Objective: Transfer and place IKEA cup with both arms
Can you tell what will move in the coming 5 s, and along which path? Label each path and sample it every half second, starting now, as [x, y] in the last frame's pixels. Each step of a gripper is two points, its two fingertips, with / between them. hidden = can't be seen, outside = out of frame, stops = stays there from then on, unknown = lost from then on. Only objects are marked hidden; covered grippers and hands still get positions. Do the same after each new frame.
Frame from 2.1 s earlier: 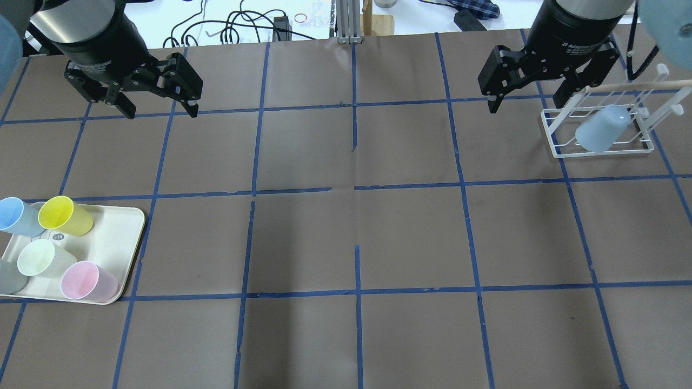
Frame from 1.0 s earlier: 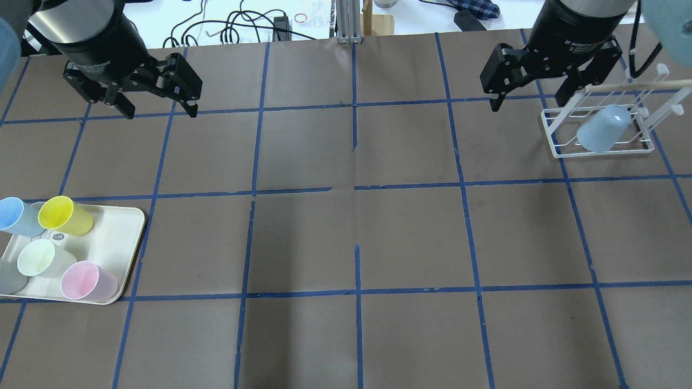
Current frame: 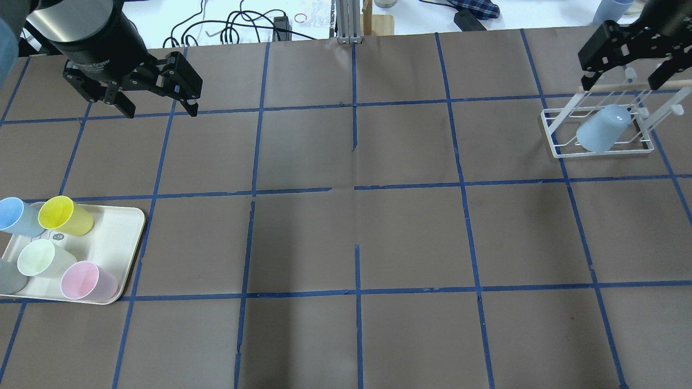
light blue cup: [602, 129] [602, 129] [602, 129] [602, 129] [602, 129] [602, 129] [601, 129] [602, 127] [615, 116] [603, 111] [577, 112]
robot's left gripper: [136, 114]/[193, 112] [135, 114]/[193, 112] [135, 114]/[193, 112] [135, 114]/[193, 112] [136, 116]/[194, 114] [138, 119]/[195, 116] [138, 119]/[195, 117] [138, 119]/[195, 117] [138, 117]/[195, 115] [137, 117]/[194, 115] [152, 144]/[206, 137]
robot's right gripper: [585, 85]/[647, 85] [617, 90]/[673, 87] [616, 100]/[665, 97] [601, 110]/[646, 107] [594, 116]/[637, 113] [591, 121]/[633, 118] [590, 123]/[629, 121] [594, 122]/[624, 121] [606, 108]/[637, 106] [617, 97]/[652, 95] [573, 101]/[602, 109]

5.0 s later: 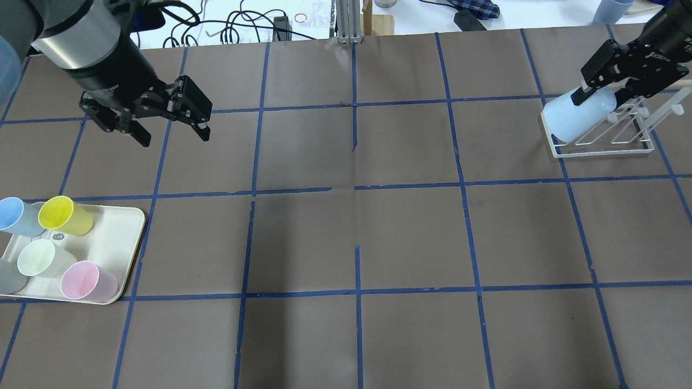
light blue cup: [578, 112] [509, 118] [457, 113] [441, 94] [424, 75] [413, 76] [403, 80] [397, 83] [397, 83] [392, 77] [367, 88]
robot's left gripper: [152, 143]/[206, 137] [192, 176]/[228, 149] [271, 167]/[279, 122] [351, 152]/[346, 97] [384, 139]/[373, 81] [394, 132]/[383, 75] [407, 134]/[399, 79] [400, 126]/[392, 79] [391, 107]/[386, 84] [386, 95]/[385, 91] [379, 98]/[379, 94]
robot's right gripper: [574, 101]/[603, 108] [507, 104]/[530, 122] [459, 93]/[477, 122] [439, 52]/[446, 97] [432, 44]/[437, 94] [416, 52]/[423, 101] [405, 56]/[414, 105] [405, 56]/[414, 105] [405, 56]/[414, 105] [409, 46]/[420, 111] [430, 28]/[439, 98]

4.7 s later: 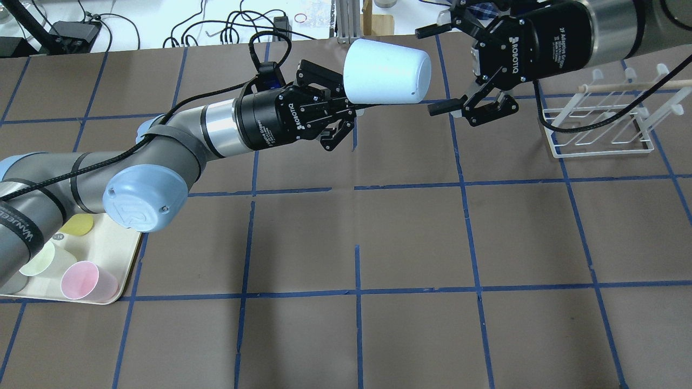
light blue cup: [387, 73] [353, 98] [307, 132] [239, 174] [174, 189] [154, 198] [133, 207] [114, 215] stops
robot's left gripper: [385, 95]/[384, 91] [358, 106]/[358, 104] [301, 143]/[302, 141] [224, 178]/[225, 177] [150, 184]/[152, 184] [105, 200]/[107, 200] [102, 206]/[103, 206] stops
robot's right gripper: [415, 37]/[427, 108] [440, 30]/[451, 97] [458, 82]/[485, 130] [493, 129]/[537, 156] [495, 131]/[550, 138] [480, 112]/[538, 110] [471, 90]/[529, 87] [473, 95]/[532, 91] [478, 110]/[539, 105] [478, 117]/[538, 113] [475, 117]/[535, 114]

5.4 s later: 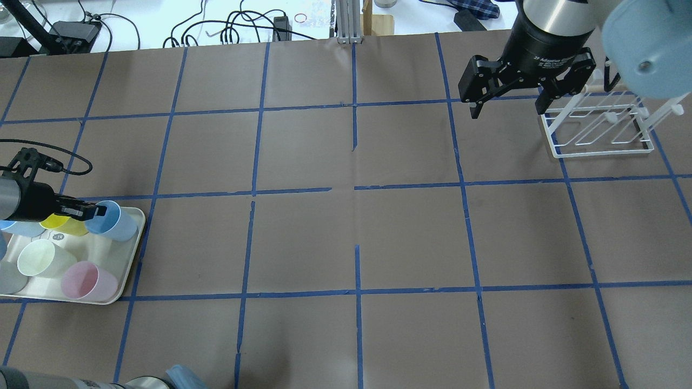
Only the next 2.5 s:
robot's left gripper: [100, 209]/[103, 210] [82, 198]/[104, 203] [83, 162]/[117, 165] [130, 141]/[176, 139] [141, 132]/[201, 129] [140, 133]/[199, 130]

